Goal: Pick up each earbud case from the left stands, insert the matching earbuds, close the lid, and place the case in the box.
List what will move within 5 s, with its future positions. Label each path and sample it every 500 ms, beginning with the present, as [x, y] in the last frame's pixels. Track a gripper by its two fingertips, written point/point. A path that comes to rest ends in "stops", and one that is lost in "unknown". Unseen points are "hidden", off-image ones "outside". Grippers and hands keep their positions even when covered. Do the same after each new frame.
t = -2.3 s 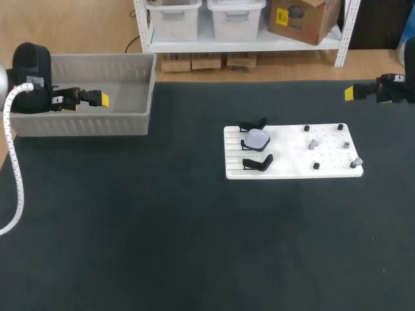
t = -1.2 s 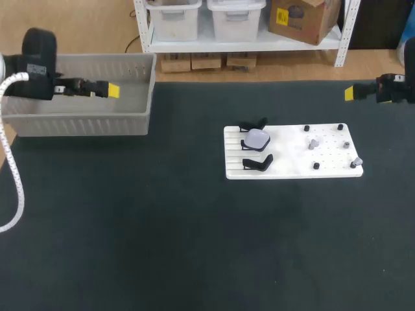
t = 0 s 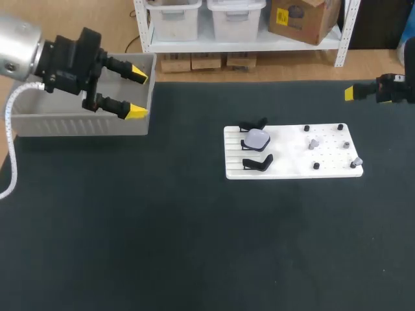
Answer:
robot's left gripper: [145, 81]/[144, 112] [169, 92]/[164, 125] [190, 108]/[186, 139] [213, 118]/[209, 149] [225, 126]/[223, 155] [231, 130]/[231, 154] [239, 132]/[238, 151] [246, 133]/[245, 150] [251, 135]/[250, 147] [254, 136]/[253, 147] [255, 138]/[255, 144]

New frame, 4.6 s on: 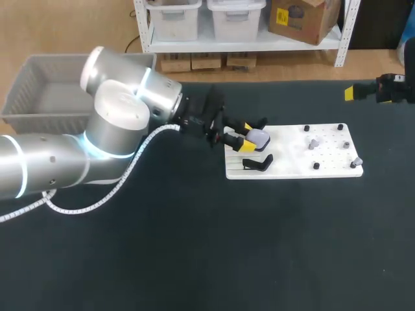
lavender earbud case: [257, 139] [257, 133] [254, 103] [258, 107] stops
robot's left gripper: [255, 136]/[254, 147] [256, 134]/[255, 141] [255, 103]/[254, 111] [259, 104]/[259, 112] [261, 110]/[262, 118] stops
robot's right gripper: [347, 97]/[377, 99] [347, 97]/[377, 99] [347, 97]/[377, 99] [347, 97]/[377, 99] [347, 97]/[377, 99] [332, 109]/[361, 106] [285, 121]/[316, 118] [267, 118]/[299, 117] [265, 115]/[297, 115] [268, 97]/[300, 95] [303, 101]/[337, 96]

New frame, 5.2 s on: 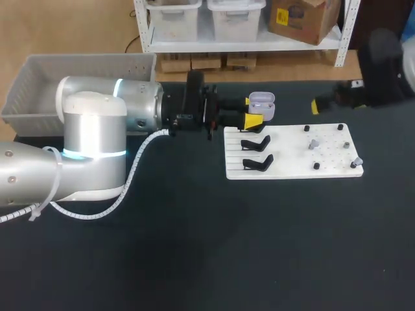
robot's right gripper: [316, 110]/[351, 105] [338, 133]/[376, 120] [346, 141]/[385, 129] [345, 140]/[384, 128] [347, 159]/[384, 144] [347, 171]/[382, 154] [348, 169]/[372, 157] [353, 166]/[369, 159] [351, 166]/[366, 159] [353, 166]/[365, 160] [356, 164]/[362, 162]

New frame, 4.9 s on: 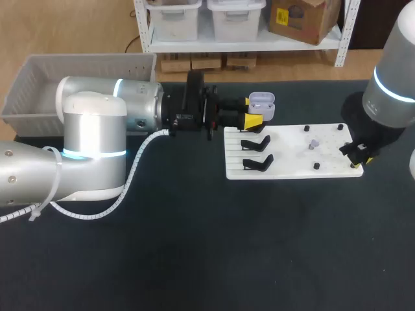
lavender earbud: hidden hidden [370, 134] [356, 130] [341, 126] [334, 121] hidden [298, 104] [290, 104] [276, 104] [265, 99]
robot's right gripper: [356, 165]/[362, 162] [357, 155]/[364, 152] [367, 137]/[375, 134] [363, 136]/[372, 133] [338, 128]/[347, 128] [331, 122]/[340, 124] [320, 118]/[328, 121] [298, 107]/[305, 110] [294, 106]/[300, 110] [280, 107]/[286, 111] [266, 100]/[272, 104]

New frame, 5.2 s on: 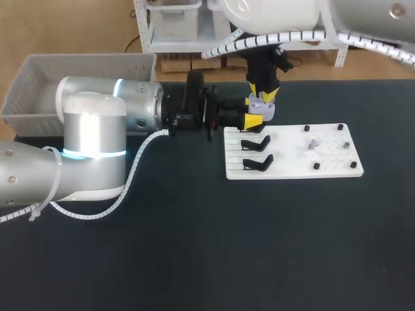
lavender earbud: [261, 97] [262, 96] [262, 98] [262, 100] [259, 101] [259, 101] [262, 102] [262, 103] [262, 105] [266, 106] [266, 106]
robot's right gripper: [263, 98]/[268, 102] [263, 98]/[269, 102] [263, 100]/[269, 103] [263, 101]/[268, 105] [260, 102]/[266, 106] [261, 102]/[266, 106] [263, 102]/[268, 106] [264, 103]/[270, 106] [255, 99]/[267, 107] [258, 82]/[292, 103] [296, 64]/[333, 90]

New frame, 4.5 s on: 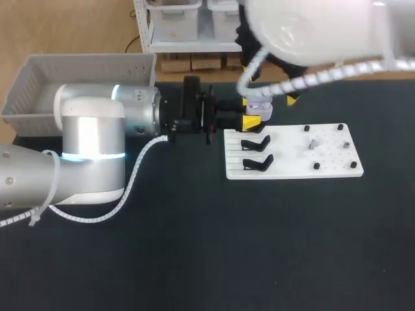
robot's right gripper: [258, 82]/[292, 103] [296, 64]/[333, 90] [318, 83]/[353, 106] [316, 84]/[349, 105] [316, 84]/[350, 105] [321, 98]/[360, 115] [314, 120]/[354, 131] [308, 132]/[333, 137] [308, 138]/[326, 142] [307, 142]/[322, 146] [308, 144]/[322, 147]

